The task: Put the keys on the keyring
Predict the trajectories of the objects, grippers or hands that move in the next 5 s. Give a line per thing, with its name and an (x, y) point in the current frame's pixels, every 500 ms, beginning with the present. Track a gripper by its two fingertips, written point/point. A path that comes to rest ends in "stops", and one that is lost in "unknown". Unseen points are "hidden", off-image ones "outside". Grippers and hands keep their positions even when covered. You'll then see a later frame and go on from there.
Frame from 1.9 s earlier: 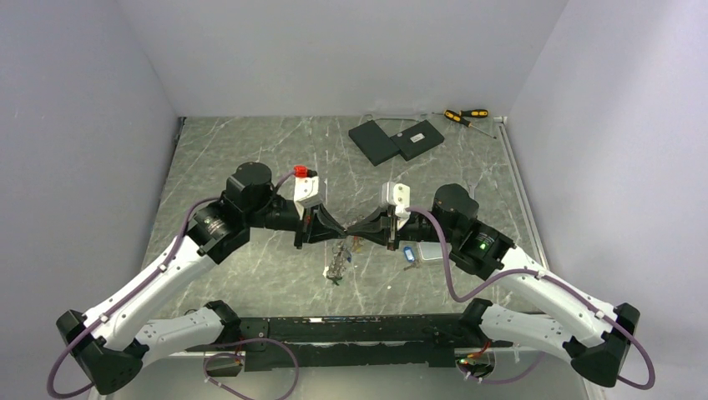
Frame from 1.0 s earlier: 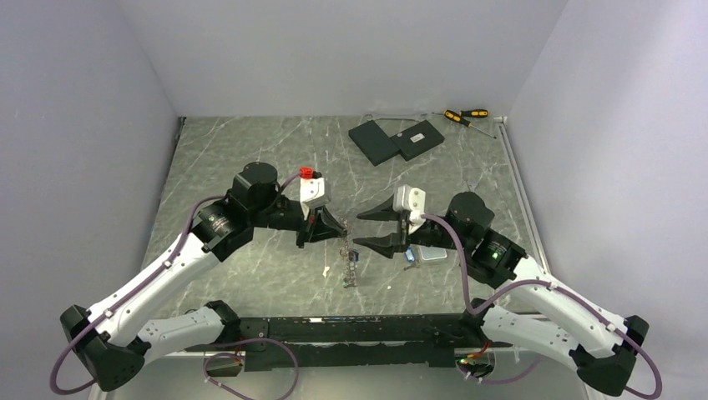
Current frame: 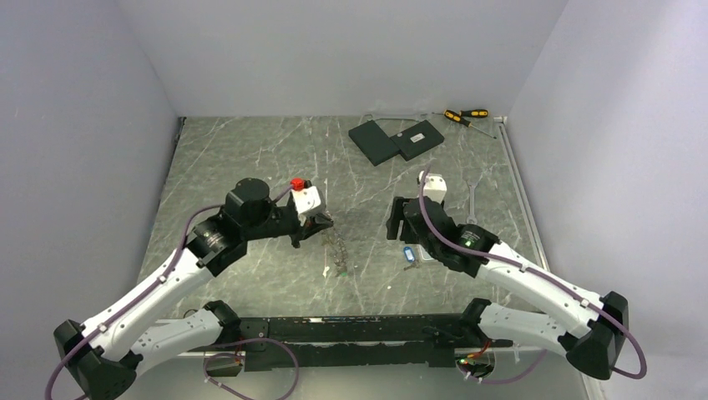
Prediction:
key with blue tag: (409, 257) (409, 257) (409, 257) (409, 257) (409, 257) (409, 256) (408, 252) (398, 255) (387, 255) stops
robot's right gripper: (389, 221)/(414, 223) (404, 231)/(424, 244) (413, 236)/(429, 251) (415, 238)/(427, 252) (414, 249)/(422, 260) (418, 253)/(423, 260) (418, 254)/(418, 254) (386, 245)/(386, 245) (381, 239)/(381, 239) (376, 239)/(386, 240) (380, 243)/(404, 248)

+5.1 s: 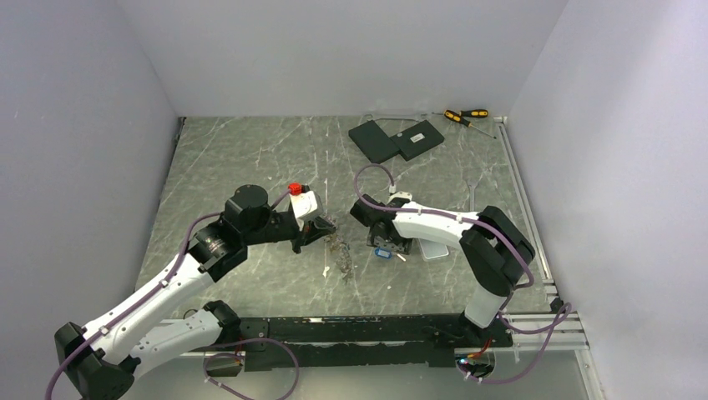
key with blue tag: (387, 254) (387, 254) (387, 256) (388, 258) (389, 260) (389, 259) (388, 259) (386, 247) (383, 229) (372, 227) (360, 230)
robot's right gripper: (381, 244)/(403, 249) (385, 246)/(397, 249) (392, 250)/(395, 251) (391, 250)/(396, 251) (393, 250)/(396, 251) (394, 248)/(395, 249) (395, 248)/(395, 248) (389, 232)/(389, 232) (386, 214)/(386, 214) (373, 217)/(373, 217) (357, 218)/(357, 218)

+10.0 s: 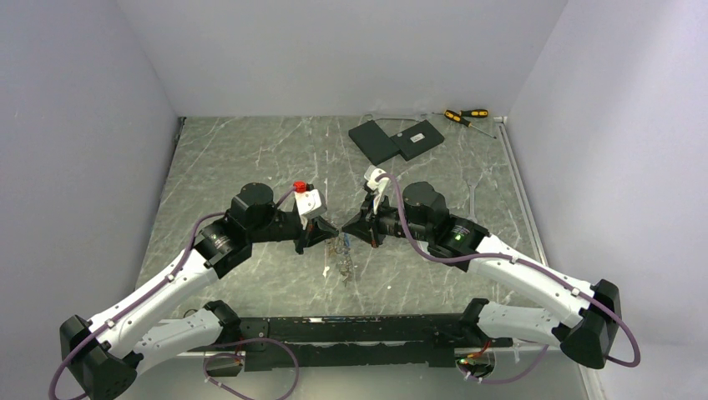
robot's right gripper: (343, 227)/(343, 227) (338, 239)/(349, 221) (347, 239)/(360, 214) (348, 232)/(364, 203) (351, 233)/(366, 205) (345, 244)/(352, 219) (345, 241)/(347, 223) (341, 236)/(343, 222) (339, 235)/(340, 225) stops

